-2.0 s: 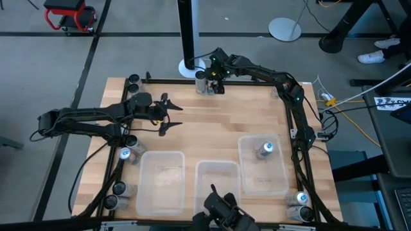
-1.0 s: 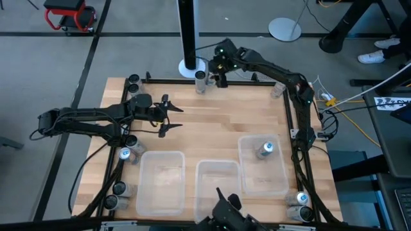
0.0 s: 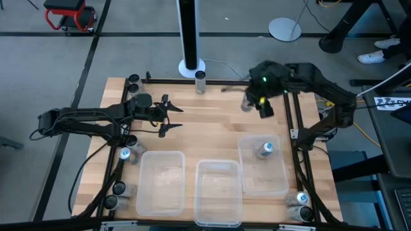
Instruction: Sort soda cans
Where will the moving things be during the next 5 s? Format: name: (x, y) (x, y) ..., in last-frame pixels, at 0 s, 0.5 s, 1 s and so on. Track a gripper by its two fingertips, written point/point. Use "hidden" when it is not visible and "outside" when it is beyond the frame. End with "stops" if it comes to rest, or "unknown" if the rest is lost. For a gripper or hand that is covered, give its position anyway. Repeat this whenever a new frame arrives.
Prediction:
slim silver and blue can: (248, 103) (256, 123) hidden hidden hidden hidden (248, 150) stops
robot's left gripper: (184, 112)/(183, 125) (184, 112)/(183, 125) (184, 115)/(183, 127) (185, 122)/(183, 134) (185, 123)/(182, 136) (185, 124)/(182, 136) (185, 124)/(182, 136) (184, 124)/(182, 136) (185, 123)/(183, 135) stops
robot's right gripper: (247, 104)/(245, 92) (255, 129)/(251, 117) (255, 150)/(250, 139) (253, 154)/(248, 144) (251, 155)/(247, 145) (250, 155)/(247, 143) (254, 157)/(249, 143) (259, 169)/(254, 153) (277, 194)/(277, 178) (292, 198)/(293, 182) (297, 200)/(300, 184)

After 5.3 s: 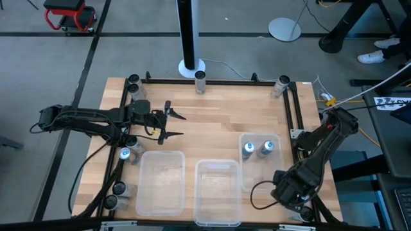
slim silver and blue can: hidden (296, 199) (296, 199) (297, 198) (298, 197) (299, 197) hidden hidden hidden (284, 179) (268, 165)
robot's right gripper: (297, 201)/(301, 186) (297, 203)/(300, 188) (297, 203)/(300, 189) (301, 203)/(303, 188) (302, 201)/(304, 187) (304, 196)/(305, 186) (310, 195)/(312, 183) (316, 199)/(317, 187) (307, 194)/(308, 182) (305, 191)/(305, 179) (277, 167)/(277, 156)

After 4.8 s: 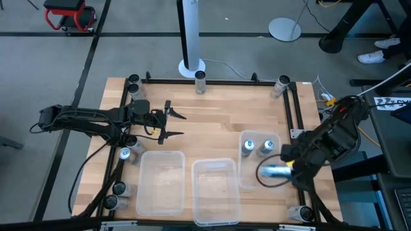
slim silver and blue can: (275, 171) (259, 156) (259, 158) (259, 161) (259, 161) (256, 157) (256, 157) (256, 158) (255, 159) (254, 162) (253, 166)
robot's right gripper: (289, 179)/(289, 168) (272, 161)/(271, 150) (275, 161)/(272, 151) (273, 162)/(270, 153) (271, 162)/(268, 152) (268, 160)/(266, 149) (268, 161)/(266, 150) (269, 162)/(266, 151) (268, 163)/(265, 152) (267, 165)/(264, 154) (264, 167)/(261, 157)

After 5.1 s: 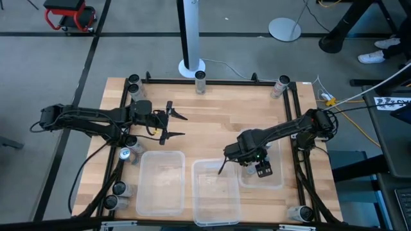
slim silver and blue can: (252, 166) (252, 160) (252, 160) hidden hidden hidden hidden (263, 158) stops
robot's left gripper: (188, 121)/(186, 134) (188, 121)/(186, 134) (188, 121)/(185, 134) (188, 121)/(185, 134) (188, 121)/(185, 134) (188, 121)/(185, 134) (188, 121)/(185, 134) (188, 121)/(185, 134) (188, 121)/(185, 134) (188, 114)/(187, 126) (172, 91)/(176, 102)
robot's right gripper: (264, 167)/(261, 157) (263, 163)/(258, 151) (260, 163)/(256, 151) (258, 162)/(253, 150) (250, 165)/(245, 153) (251, 163)/(248, 157) (254, 163)/(251, 158) (261, 162)/(259, 156) (261, 163)/(259, 157) (244, 144)/(240, 138) (230, 113)/(226, 109)

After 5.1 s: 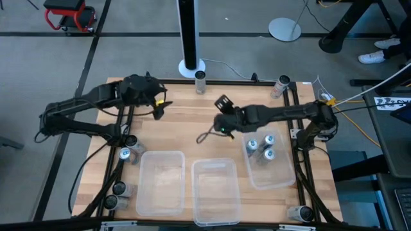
robot's left gripper: (167, 91)/(172, 102) (138, 102)/(147, 110) (137, 123)/(144, 132) (131, 148)/(139, 158) (119, 156)/(127, 165) (119, 150)/(127, 159) (120, 151)/(128, 160) (122, 152)/(130, 162) (122, 149)/(128, 160) (122, 152)/(128, 162) (124, 154)/(129, 162)
robot's right gripper: (228, 109)/(224, 105) (225, 112)/(223, 108) (224, 120)/(222, 117) stops

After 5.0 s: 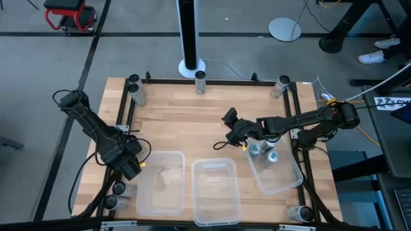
robot's left gripper: (124, 154)/(129, 162) (125, 152)/(130, 161) (131, 152)/(135, 161) (144, 135)/(148, 144) (159, 118)/(163, 127) (177, 110)/(180, 119) (187, 112)/(189, 120) (189, 113)/(191, 125) (181, 110)/(184, 124) (165, 105)/(169, 120) (166, 115)/(169, 129)
robot's right gripper: (224, 122)/(222, 119) (224, 122)/(222, 119) (224, 123)/(222, 120) (224, 123)/(222, 119) (224, 123)/(222, 119) (225, 123)/(223, 120) (225, 124)/(222, 121) (224, 125)/(222, 121) (220, 123)/(217, 115) (201, 120)/(198, 109) (194, 122)/(188, 111)

